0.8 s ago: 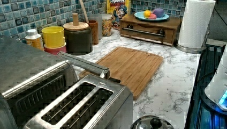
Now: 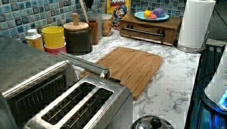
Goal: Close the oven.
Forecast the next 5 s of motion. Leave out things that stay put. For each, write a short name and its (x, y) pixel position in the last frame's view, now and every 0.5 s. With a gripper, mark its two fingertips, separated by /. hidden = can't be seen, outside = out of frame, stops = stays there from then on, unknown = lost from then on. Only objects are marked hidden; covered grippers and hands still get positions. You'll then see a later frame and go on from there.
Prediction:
black robot gripper: (88, 7)/(90, 8) (90, 23)/(92, 24) (94, 30)/(96, 31) (92, 47)/(95, 48) (87, 61)/(89, 62) (80, 55)/(83, 56) (82, 60)/(85, 61) (83, 62)/(86, 63) (84, 63)/(87, 64) (84, 64)/(87, 65) (83, 61)/(87, 62)

